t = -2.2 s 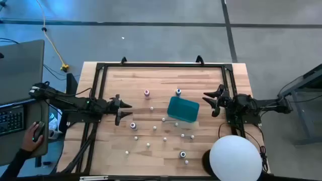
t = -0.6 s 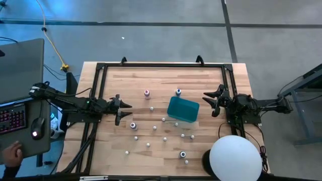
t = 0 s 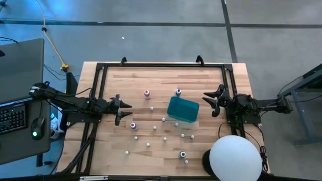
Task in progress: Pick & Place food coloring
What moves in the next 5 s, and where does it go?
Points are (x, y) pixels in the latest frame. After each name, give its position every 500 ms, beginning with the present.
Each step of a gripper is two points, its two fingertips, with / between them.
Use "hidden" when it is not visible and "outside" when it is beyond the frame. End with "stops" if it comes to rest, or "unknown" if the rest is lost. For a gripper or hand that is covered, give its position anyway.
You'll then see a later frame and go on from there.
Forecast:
robot's left gripper: (132, 108)/(132, 113) (132, 108)/(132, 113) (132, 108)/(132, 113) (132, 104)/(133, 110) (132, 103)/(133, 109) (131, 93)/(133, 98) (137, 90)/(139, 94) (145, 89)/(147, 95) (148, 88)/(150, 94) (150, 89)/(151, 91) (155, 88)/(156, 89)
robot's right gripper: (203, 98)/(204, 94) (203, 98)/(204, 94) (203, 98)/(204, 94) (203, 98)/(204, 94) (203, 98)/(204, 93) (205, 95)/(206, 91) (206, 91)/(207, 88) stops

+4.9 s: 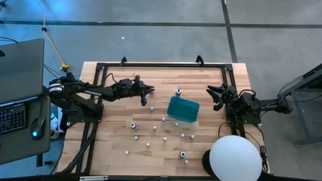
pink food coloring bottle: (151, 92) (160, 97) (175, 101) (175, 99) stops
robot's left gripper: (155, 88)/(155, 89) (163, 93)/(163, 93) (178, 97)/(178, 98) (178, 94)/(178, 95) (177, 91)/(178, 94) (171, 84)/(172, 88) (146, 95)/(146, 99) (139, 100)/(139, 104) (143, 94)/(143, 98) (143, 93)/(144, 97) (143, 91)/(144, 95)
robot's right gripper: (207, 90)/(208, 86) (207, 88)/(209, 85) (207, 88)/(209, 85) (207, 88)/(209, 85) (207, 88)/(208, 85) (206, 89)/(208, 86) (203, 92)/(204, 88) (186, 90)/(188, 86) (179, 89)/(181, 86) (176, 89)/(178, 86) (177, 87)/(178, 87)

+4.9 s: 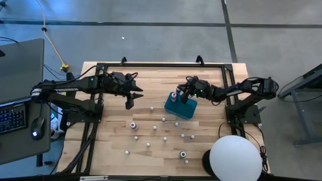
blue food coloring bottle: (179, 90) (180, 90) (181, 94) (179, 98) stops
robot's left gripper: (143, 91)/(144, 95) (143, 90)/(143, 95) (143, 90)/(144, 95) (143, 90)/(144, 94) (142, 92)/(143, 97) (129, 115)/(129, 119) (131, 120)/(131, 124) (132, 122)/(131, 126) (132, 122)/(132, 126) (135, 123)/(133, 128) (136, 125)/(135, 129)
robot's right gripper: (177, 87)/(178, 86) (179, 82)/(180, 81) (182, 93)/(183, 92) (177, 94)/(178, 93) (176, 95)/(178, 91) (178, 96)/(179, 91) (177, 99)/(179, 94) stops

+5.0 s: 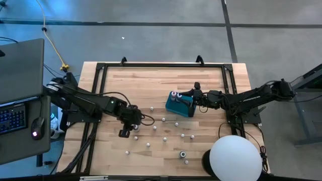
purple food coloring bottle: (136, 127) (137, 127) (136, 128) (153, 111) (166, 96) (170, 98) (171, 100) (172, 99) (171, 97) stops
robot's left gripper: (136, 125)/(135, 129) (137, 122)/(136, 126) (137, 125)/(137, 126) (153, 110)/(153, 111) (167, 94)/(167, 95) (170, 95)/(170, 96) (171, 97)/(171, 98) (172, 95)/(172, 97) (171, 94)/(172, 97) (170, 93)/(170, 95) (172, 88)/(172, 93)

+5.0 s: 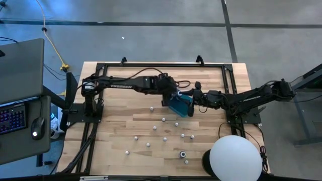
black food coloring bottle: (183, 154) (183, 154) (183, 154) (183, 154) (183, 154) (183, 154) (182, 154) (178, 149) (171, 137) (171, 109) (172, 99)
robot's left gripper: (172, 88)/(172, 93) (154, 88)/(155, 94) (138, 96)/(139, 103) (136, 100)/(137, 105) stops
robot's right gripper: (178, 98)/(179, 93) (180, 117)/(178, 111) (184, 136)/(181, 131) (182, 154)/(178, 152) (183, 158)/(178, 156) (184, 159)/(179, 157) (181, 158)/(178, 157) (177, 156)/(176, 155) (167, 137)/(166, 135) (166, 104)/(166, 103) (170, 94)/(170, 93)

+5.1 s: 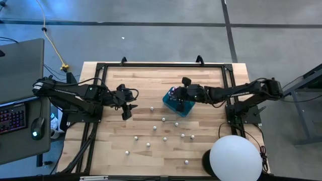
black food coloring bottle: (172, 98) (172, 100) (172, 101) (175, 100) (178, 101) (178, 102) (179, 102) (179, 102) hidden hidden hidden
robot's right gripper: (170, 93)/(170, 92) (167, 94)/(168, 92) (168, 93)/(168, 92) (181, 103)/(181, 99) (186, 106)/(186, 101) (186, 106)/(187, 102) (186, 103)/(186, 100) (188, 103)/(188, 101) (189, 105)/(189, 99) (190, 104)/(190, 100) (192, 103)/(191, 99)

